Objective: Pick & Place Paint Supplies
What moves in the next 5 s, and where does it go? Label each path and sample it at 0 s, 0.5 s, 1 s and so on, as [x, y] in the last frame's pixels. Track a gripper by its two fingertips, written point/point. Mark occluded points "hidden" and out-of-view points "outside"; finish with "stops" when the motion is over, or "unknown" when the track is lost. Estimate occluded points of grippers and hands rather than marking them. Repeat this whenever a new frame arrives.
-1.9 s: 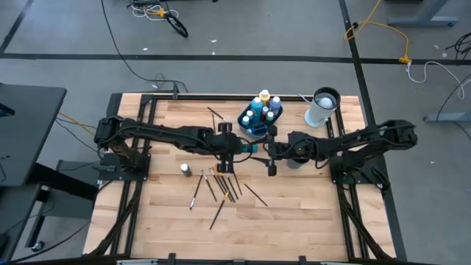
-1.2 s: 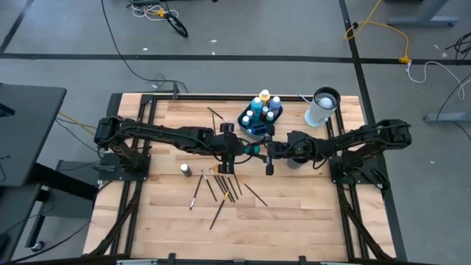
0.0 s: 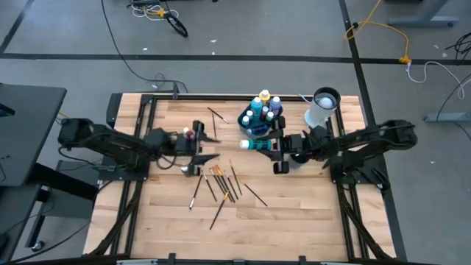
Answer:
teal paint bottle: [255, 145] [248, 147] [244, 148] [242, 144] [247, 136] [252, 128] [254, 127] [254, 129] stops
robot's left gripper: [221, 142]/[220, 155] [233, 138]/[233, 150] [236, 141]/[234, 153] [237, 141]/[236, 152] [238, 140]/[237, 148] [248, 122]/[249, 128] [262, 115]/[264, 120] [259, 121]/[261, 126] [257, 129]/[259, 134] [257, 126]/[259, 134] [250, 121]/[252, 131]
robot's right gripper: [258, 150]/[257, 140] [250, 152]/[248, 143] [246, 152]/[244, 142] [242, 150]/[241, 140] [242, 150]/[240, 138] [269, 139]/[271, 128] stops

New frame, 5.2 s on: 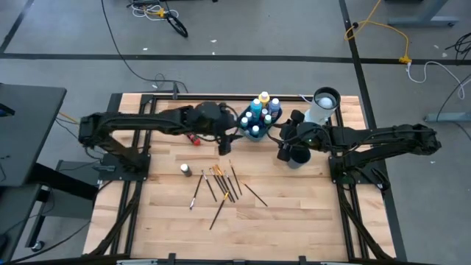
black paint bottle: [186, 170] [186, 170] [186, 170] [186, 170] [186, 170] [186, 169] [190, 163] [207, 144] [244, 140] [251, 148] [257, 153]
robot's left gripper: [242, 126]/[243, 136] [219, 138]/[220, 149] [204, 148]/[206, 156] [200, 162]/[199, 171] [197, 162]/[196, 171] [195, 161]/[196, 169] [197, 157]/[198, 162] [212, 129]/[215, 134] [252, 118]/[254, 121] [254, 135]/[255, 137] [248, 145]/[250, 153]
robot's right gripper: [269, 137]/[273, 126] [268, 136]/[272, 125] [267, 135]/[271, 124] [264, 130]/[269, 120] [262, 124]/[267, 113] [262, 124]/[267, 113] [261, 125]/[266, 114] [268, 138]/[272, 128] [273, 141]/[277, 132] [269, 148]/[272, 139] [259, 159]/[261, 149]

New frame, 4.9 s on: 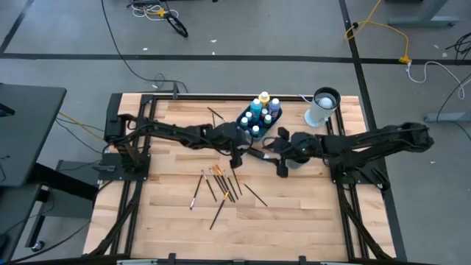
black paint bottle: [258, 154] [254, 151] [252, 151] [258, 147] hidden hidden hidden hidden [262, 127] stops
robot's left gripper: [249, 145]/[250, 151] [242, 137]/[244, 144] [236, 137]/[238, 143] [234, 139]/[235, 143] [233, 140]/[234, 143] [233, 140]/[234, 143] [228, 135]/[229, 139] [227, 135]/[228, 138] [215, 122]/[216, 126] [200, 129]/[202, 131] [184, 126]/[190, 126]
robot's right gripper: [261, 159]/[262, 148] [264, 162]/[266, 152] [264, 157]/[266, 150] [270, 150]/[270, 145] [276, 119]/[273, 115] [271, 112]/[267, 110] [269, 117]/[263, 115] [270, 115]/[264, 109] [259, 148]/[259, 137] [250, 153]/[250, 142] [251, 154]/[251, 143]

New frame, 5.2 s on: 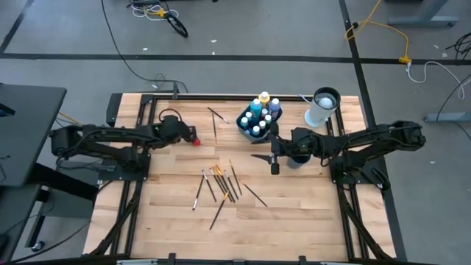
red paint bottle: [192, 136] [191, 137] [191, 138] [202, 135] [219, 136] [237, 138] [243, 140] [243, 143] [246, 143] [250, 143] [250, 143]
robot's left gripper: [182, 130]/[190, 130] [187, 133]/[196, 132] [192, 131]/[198, 132] [205, 127]/[210, 128] [229, 119]/[232, 124] [248, 130]/[250, 139] [250, 133]/[251, 142] [250, 138]/[251, 148] [251, 140]/[252, 153] [251, 136]/[253, 149] [251, 134]/[253, 145]
robot's right gripper: [251, 155]/[251, 144] [251, 155]/[251, 144] [251, 155]/[251, 144] [251, 155]/[251, 144] [251, 155]/[251, 144] [248, 157]/[246, 145] [235, 155]/[233, 142] [234, 153]/[232, 146] [241, 154]/[241, 147] [248, 149]/[248, 142] [247, 146]/[247, 139]

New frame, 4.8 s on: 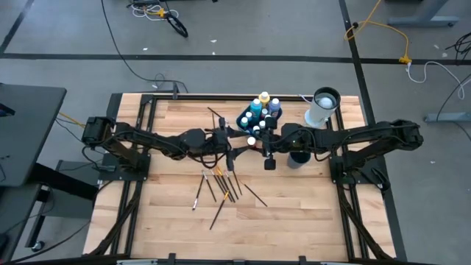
red paint bottle: [252, 144] [249, 143] [247, 142] [247, 137] [247, 128] stops
robot's left gripper: [250, 133]/[252, 145] [250, 133]/[253, 145] [250, 134]/[252, 142] [246, 128]/[249, 135] [250, 118]/[254, 124] [248, 121]/[252, 127] [247, 121]/[253, 128] [248, 115]/[255, 125] [242, 119]/[248, 126] [247, 115]/[252, 123] [244, 117]/[248, 122]
robot's right gripper: [248, 148]/[248, 141] [244, 148]/[244, 141] [242, 147]/[243, 140] [250, 145]/[252, 135] [259, 151]/[260, 141] [259, 151]/[260, 140] [256, 154]/[257, 144] [255, 161]/[255, 150] stops

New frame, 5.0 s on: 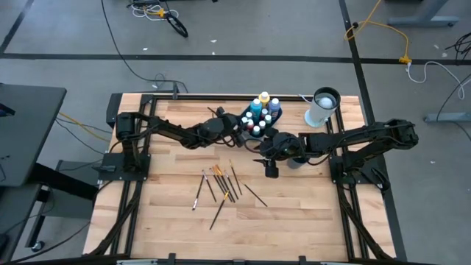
thin black paintbrush: [255, 194] [255, 194] [255, 194] [255, 194] [255, 189] [267, 169] [288, 140] [292, 142] [294, 150] hidden hidden
robot's left gripper: [244, 117]/[248, 122] [241, 115]/[245, 122] [225, 113]/[229, 121] [227, 127]/[229, 135] [227, 129]/[228, 135] [226, 133]/[227, 136] [227, 135]/[228, 138] [228, 135]/[228, 138] [219, 125]/[220, 128] [219, 149]/[221, 157] [202, 172]/[207, 178]
robot's right gripper: [253, 160]/[253, 150] [250, 174]/[250, 164] [239, 185]/[241, 176] [240, 184]/[243, 176] [242, 180]/[242, 180] [254, 159]/[254, 159] [284, 132]/[284, 132] [289, 135]/[290, 134] [286, 137]/[291, 130] [281, 155]/[283, 144] [280, 157]/[281, 146]

